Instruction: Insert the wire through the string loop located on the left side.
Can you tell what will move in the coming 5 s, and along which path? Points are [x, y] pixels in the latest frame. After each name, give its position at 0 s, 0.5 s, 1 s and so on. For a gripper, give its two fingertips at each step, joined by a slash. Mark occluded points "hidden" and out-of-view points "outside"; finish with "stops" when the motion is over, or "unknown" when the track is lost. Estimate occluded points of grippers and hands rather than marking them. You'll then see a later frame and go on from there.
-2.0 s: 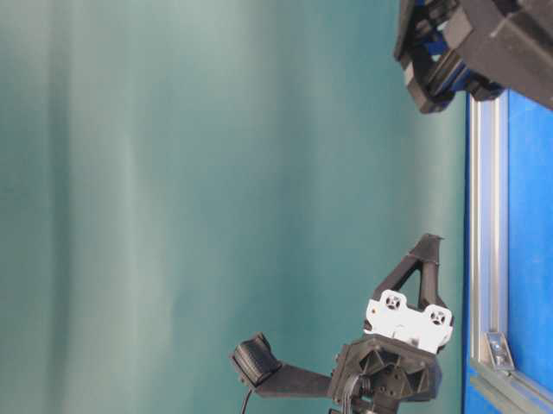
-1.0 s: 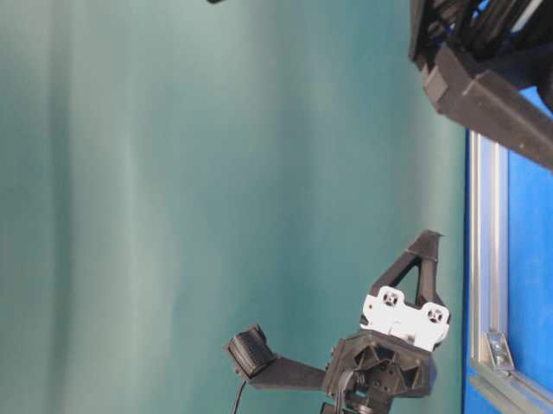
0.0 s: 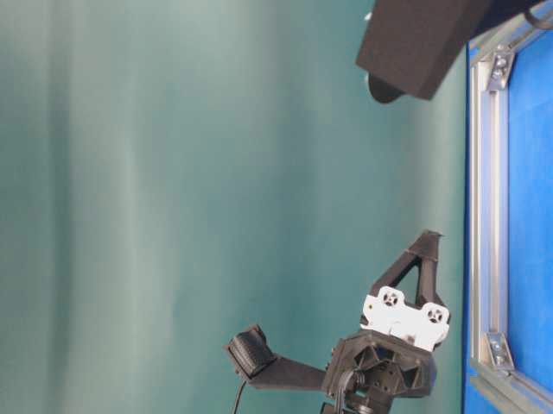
black wire with USB plug: hidden hidden hidden hidden hidden hidden hidden [550, 304] [548, 339] [549, 384] [549, 383]
right gripper: outside outside outside outside outside outside outside [547, 256]/[551, 252] [542, 290]/[551, 286] [545, 338]/[551, 333] [544, 338]/[551, 333]

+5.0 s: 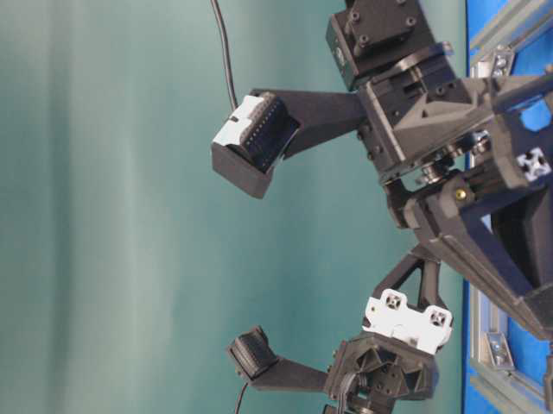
left gripper: [438, 235]/[433, 233] [438, 235]/[433, 233] [438, 235]/[433, 233] [438, 235]/[433, 233] [438, 235]/[433, 233] [438, 235]/[433, 233] [429, 253]/[423, 251] outside outside outside outside

